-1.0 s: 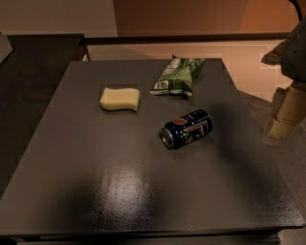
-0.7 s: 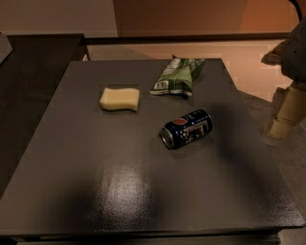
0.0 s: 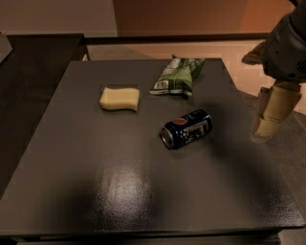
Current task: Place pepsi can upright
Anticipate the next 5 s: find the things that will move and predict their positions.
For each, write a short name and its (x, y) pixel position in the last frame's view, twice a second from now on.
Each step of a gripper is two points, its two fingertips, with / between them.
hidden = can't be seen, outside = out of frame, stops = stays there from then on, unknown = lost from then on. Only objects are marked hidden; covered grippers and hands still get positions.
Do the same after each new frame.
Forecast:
blue pepsi can: (186, 129) (186, 129) (186, 129) (186, 129) (186, 129) (187, 131) (189, 134) (194, 134) (197, 123) (190, 105) (179, 93)
robot gripper: (259, 140)/(243, 60) (244, 144)/(222, 67) (229, 148)/(201, 74) (216, 152)/(181, 82) (211, 157)/(172, 92) (202, 158)/(168, 105) (187, 151)/(172, 124) (191, 151)/(175, 124) (194, 141)/(177, 115) (186, 121)/(172, 95) (173, 107)/(163, 79)

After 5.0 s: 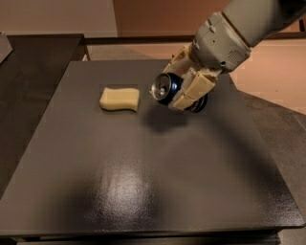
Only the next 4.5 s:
blue pepsi can: (179, 93) (170, 90) (164, 90) (163, 93) (161, 102) (159, 114) (160, 126) (162, 133) (162, 136) (166, 137)
robot gripper: (173, 107)/(163, 79) (161, 101)/(156, 73) (154, 98)/(155, 71) (153, 101)/(155, 73) (150, 110)/(154, 81) (149, 121)/(155, 92) (152, 132)/(160, 103) (154, 138)/(164, 112) (153, 140)/(164, 114) (158, 160)/(172, 105)

